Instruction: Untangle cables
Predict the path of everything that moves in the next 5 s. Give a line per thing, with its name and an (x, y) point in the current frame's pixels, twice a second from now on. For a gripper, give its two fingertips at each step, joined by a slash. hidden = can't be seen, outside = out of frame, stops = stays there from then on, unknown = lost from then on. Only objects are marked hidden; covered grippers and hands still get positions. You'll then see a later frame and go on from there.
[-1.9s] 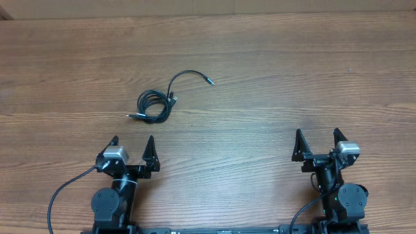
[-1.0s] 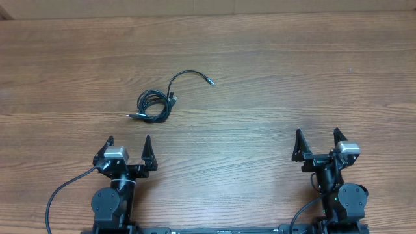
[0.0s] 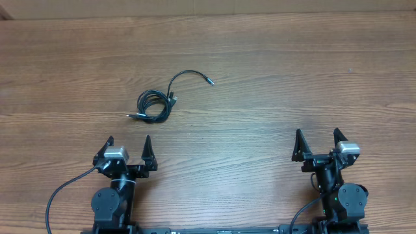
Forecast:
robot's left gripper: (113, 138)/(147, 136) (113, 138)/(147, 136) (113, 138)/(147, 136) (113, 138)/(147, 136) (113, 138)/(147, 136) (113, 138)/(147, 136) (113, 138)/(147, 136) (113, 138)/(147, 136) (113, 138)/(146, 136) (125, 138)/(158, 144) (117, 129)/(155, 138)
robot's right gripper: (300, 131)/(333, 130) (300, 131)/(333, 130) (300, 131)/(333, 130) (300, 131)/(333, 130) (300, 131)/(333, 130) (300, 131)/(333, 130) (300, 131)/(333, 130) (300, 131)/(333, 130) (297, 131)/(328, 130) (285, 140)/(314, 134) (295, 138)/(330, 129)

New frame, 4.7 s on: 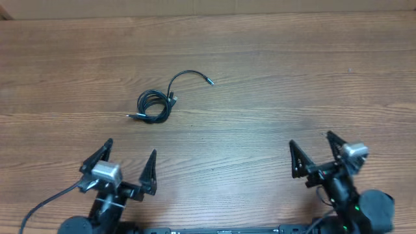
black cable bundle: (161, 102) (161, 102) (161, 102) (161, 102) (161, 102) (161, 102) (161, 102) (184, 118) (208, 133) stops
robot's left gripper: (114, 140)/(152, 149) (125, 123)/(160, 128) (135, 120)/(167, 115) (144, 120)/(162, 117) (154, 114)/(154, 114) (132, 105)/(136, 104) (132, 107)/(137, 105) (166, 116)/(169, 116) (188, 139)/(190, 139) (185, 117)/(199, 120) (193, 127)/(193, 128)
robot's right gripper: (292, 141)/(326, 132) (290, 126)/(324, 122) (257, 117)/(278, 123) (248, 121)/(265, 131) (237, 125)/(238, 126) (222, 125)/(233, 128) (213, 121)/(240, 127) (213, 121)/(241, 128) (213, 122)/(241, 128) (213, 122)/(241, 129) (217, 121)/(232, 125)

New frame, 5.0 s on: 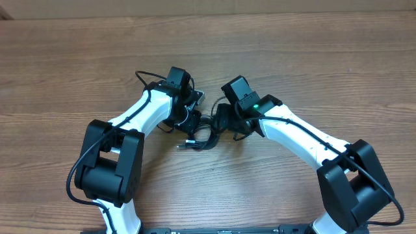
black cable bundle: (206, 131) (206, 131) (206, 131) (205, 132) (201, 135) (200, 136) (200, 137) (199, 137) (198, 138) (198, 138) (199, 134)
robot's left gripper: (193, 127)/(193, 128) (191, 127)/(194, 128) (187, 129)/(195, 131) (197, 132)/(199, 133) (197, 146)/(202, 148) (199, 147)/(206, 149) (199, 148)/(204, 149) (201, 148)/(202, 148) (200, 148)/(200, 149) (201, 146)/(201, 146) (200, 135)/(201, 135)
robot's right gripper: (217, 121)/(232, 125) (218, 132)/(226, 134) (218, 135)/(220, 136) (213, 140)/(214, 140) (213, 140)/(223, 141) (215, 143)/(220, 144) (213, 139)/(220, 140) (213, 141)/(214, 142) (213, 142)/(213, 142) (209, 139)/(217, 141) (207, 139)/(223, 142)

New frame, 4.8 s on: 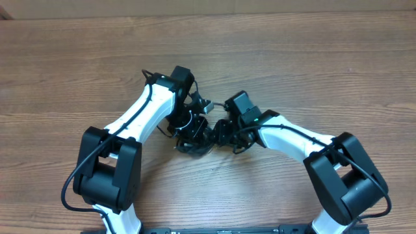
black cable bundle: (198, 137) (199, 128) (198, 127) (197, 127) (197, 128) (197, 129) (197, 127) (197, 126) (197, 124) (202, 122) (208, 120)
robot's left gripper: (201, 141)/(201, 141) (200, 134)/(201, 135) (197, 134)/(200, 134) (190, 136)/(201, 138) (197, 137)/(197, 137) (197, 137)/(197, 137) (195, 134)/(195, 134) (196, 132)/(196, 132) (195, 131)/(195, 131) (203, 127)/(203, 127) (201, 131)/(201, 131)
robot's right gripper: (211, 139)/(222, 141) (209, 139)/(222, 141) (211, 130)/(223, 132) (209, 125)/(221, 127) (210, 126)/(219, 128) (206, 126)/(218, 127) (206, 127)/(214, 127) (204, 127)/(215, 128) (202, 128)/(217, 129) (208, 126)/(219, 127) (227, 114)/(232, 115)

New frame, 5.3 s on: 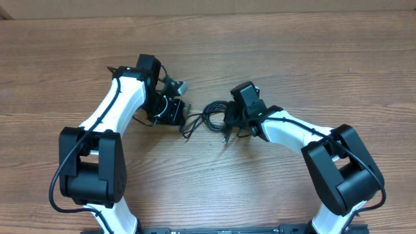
robot's left gripper: (182, 123)/(182, 123) (163, 111)/(164, 110) (149, 123)/(159, 118) (181, 107)/(185, 104) (190, 110)/(207, 112) (188, 124)/(205, 128) (194, 124)/(206, 128) (201, 130)/(201, 130) (210, 106)/(210, 106) (172, 87)/(177, 88) (188, 120)/(199, 123)

